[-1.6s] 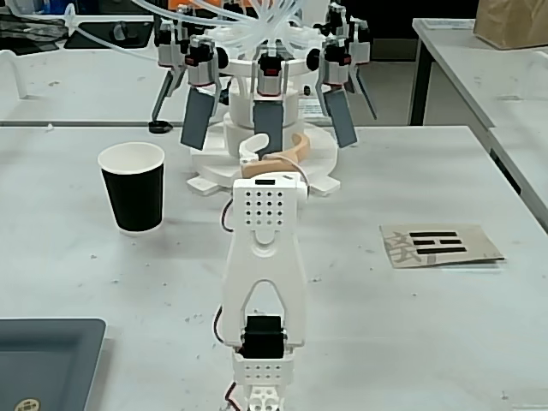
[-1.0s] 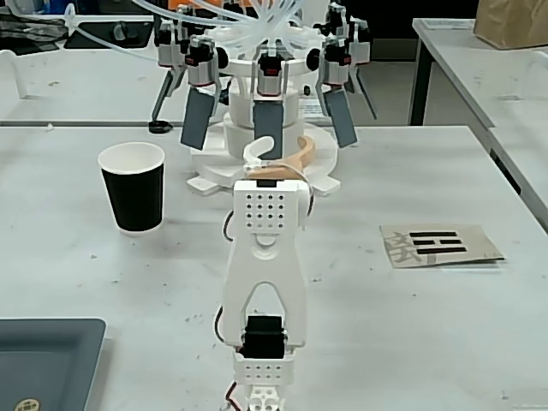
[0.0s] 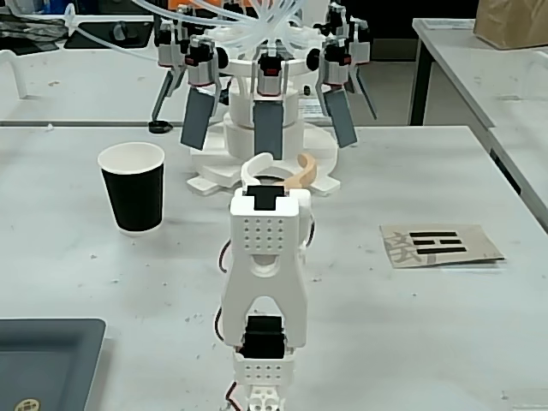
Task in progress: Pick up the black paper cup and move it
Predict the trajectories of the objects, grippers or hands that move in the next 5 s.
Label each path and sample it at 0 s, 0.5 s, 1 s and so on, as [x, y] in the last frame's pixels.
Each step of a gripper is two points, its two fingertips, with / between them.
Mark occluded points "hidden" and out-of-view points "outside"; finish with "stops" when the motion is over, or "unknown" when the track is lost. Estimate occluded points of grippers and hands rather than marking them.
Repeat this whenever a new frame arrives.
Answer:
white and tan robot gripper: [269, 157]/[302, 157] [241, 173]/[287, 170] [214, 190]/[273, 182] [186, 206]/[258, 195] [139, 208]/[228, 185] [93, 209]/[199, 175] [90, 199]/[192, 169] [83, 196]/[181, 168] [68, 189]/[165, 162] [72, 184]/[159, 162] [89, 178]/[158, 164]

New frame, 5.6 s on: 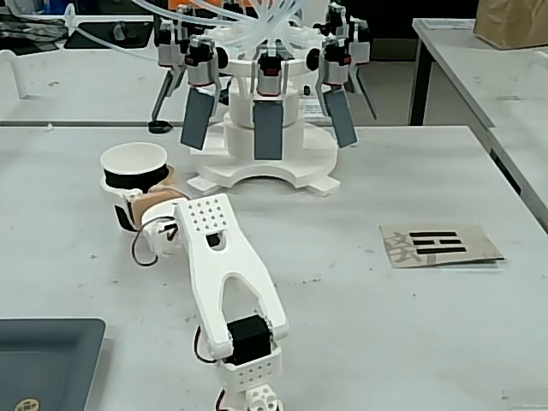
black paper cup: [136, 187] [141, 180] [146, 173] [164, 175] [189, 183] [218, 182] [248, 179] [273, 173] [273, 157] [274, 147] [274, 152]
white and tan robot gripper: [110, 170]/[158, 166] [116, 164]/[163, 159] [121, 157]/[168, 153] [139, 159]/[185, 155] [164, 166]/[211, 163] [196, 165]/[242, 162] [229, 162]/[275, 160] [256, 155]/[301, 154] [258, 141]/[301, 140] [259, 132]/[301, 130] [259, 136]/[300, 134]

